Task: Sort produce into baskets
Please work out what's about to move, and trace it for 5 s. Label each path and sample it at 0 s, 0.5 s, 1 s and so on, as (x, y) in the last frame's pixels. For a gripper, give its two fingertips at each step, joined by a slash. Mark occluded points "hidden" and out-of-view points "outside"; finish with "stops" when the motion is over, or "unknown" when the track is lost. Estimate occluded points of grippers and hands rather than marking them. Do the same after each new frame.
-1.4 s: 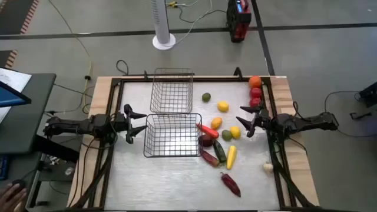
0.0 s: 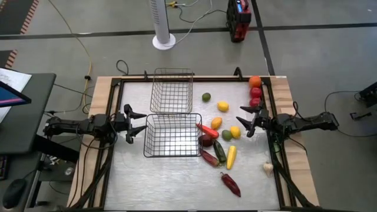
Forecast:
robot's left gripper: (147, 117)/(148, 126) (147, 117)/(148, 126) (147, 117)/(148, 126) (147, 117)/(148, 126) (147, 117)/(148, 126) (147, 117)/(148, 126) (147, 117)/(148, 126) (146, 115)/(147, 125) (146, 115)/(147, 125) (141, 105)/(146, 113) (137, 100)/(141, 108)

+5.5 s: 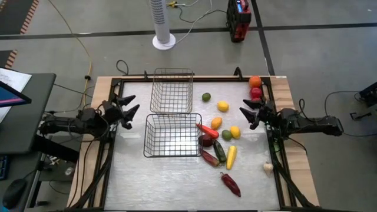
dark red chili pepper: (231, 184) (231, 184) (231, 184) (231, 184) (231, 184) (231, 184) hidden (233, 185) (234, 184) (235, 183) (213, 148)
robot's left gripper: (136, 97)/(140, 105) (153, 103)/(157, 113) (152, 102)/(156, 111) (151, 102)/(155, 112) (147, 98)/(151, 108) (146, 96)/(151, 107) stops
robot's right gripper: (240, 108)/(243, 100) (226, 121)/(230, 111) (217, 143)/(221, 132) (214, 154)/(218, 143) (220, 172)/(225, 161) (227, 186)/(235, 177) (228, 188)/(236, 179) (224, 187)/(232, 177) (228, 184)/(234, 176) (235, 172)/(240, 166) (203, 138)/(209, 131)

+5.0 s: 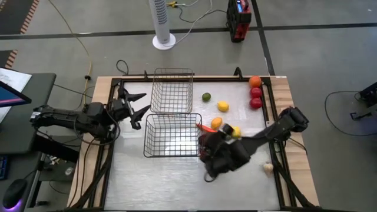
dark red chili pepper: (213, 148) (185, 131) (185, 138) (184, 140) (184, 140) (184, 140) (184, 140) (184, 140) (182, 136) (183, 132) (183, 132)
red pepper with greenish end: (210, 158) (210, 158) (210, 158) (210, 158) (210, 158) (210, 158) (213, 153) (200, 141) (187, 142) (184, 150) (184, 150)
robot's right gripper: (203, 138)/(209, 131) (175, 135)/(178, 125) (188, 134)/(194, 121) (207, 159)/(213, 147) (207, 165)/(213, 154) (208, 164)/(213, 154) (215, 157)/(217, 151) (207, 143)/(210, 135) (186, 136)/(190, 125) (213, 148)/(219, 139) (218, 154)/(225, 146)

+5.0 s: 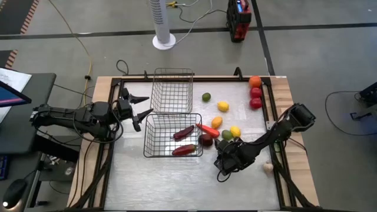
dark green pepper: (221, 150) (220, 150) (212, 136) (185, 133) (183, 140) stops
yellow corn cob: hidden hidden (234, 157) (234, 157) (234, 157) (234, 157) (234, 157) (234, 156) (231, 151) (193, 132) (179, 130)
robot's right gripper: (218, 154)/(225, 146) (218, 153)/(222, 147) (208, 138)/(214, 131) (183, 135)/(187, 125) (208, 141)/(215, 132) (230, 161)/(240, 156) (232, 162)/(242, 158) (229, 157)/(238, 152) (226, 151)/(231, 148) (184, 131)/(188, 124) (196, 130)/(202, 120)

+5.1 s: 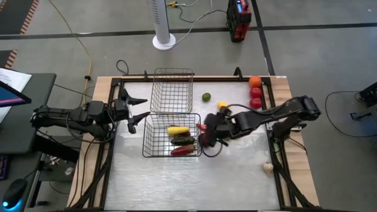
orange carrot: (208, 131) (208, 131) (208, 131) (209, 126) (210, 122) (209, 120) (200, 127) (191, 134) (184, 140) stops
robot's right gripper: (205, 129)/(211, 119) (217, 139)/(221, 129) (213, 139)/(217, 130) (211, 139)/(215, 130) (212, 135)/(215, 129) (213, 126)/(217, 119) (191, 135)/(194, 125) (185, 138)/(188, 127) (207, 133)/(212, 122) (224, 138)/(231, 128) (237, 154)/(244, 145)

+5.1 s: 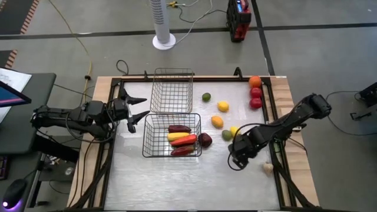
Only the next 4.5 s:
white garlic bulb: (268, 168) (268, 168) (268, 168) (268, 169) (267, 170) hidden (184, 98) stops
robot's right gripper: (243, 162)/(252, 154) (263, 177)/(273, 167) (265, 174)/(274, 165) (265, 174)/(272, 165) (262, 168)/(267, 160) (226, 137)/(232, 130) (183, 102)/(187, 95) (175, 101)/(181, 91) (209, 103)/(215, 93) (219, 109)/(226, 101)

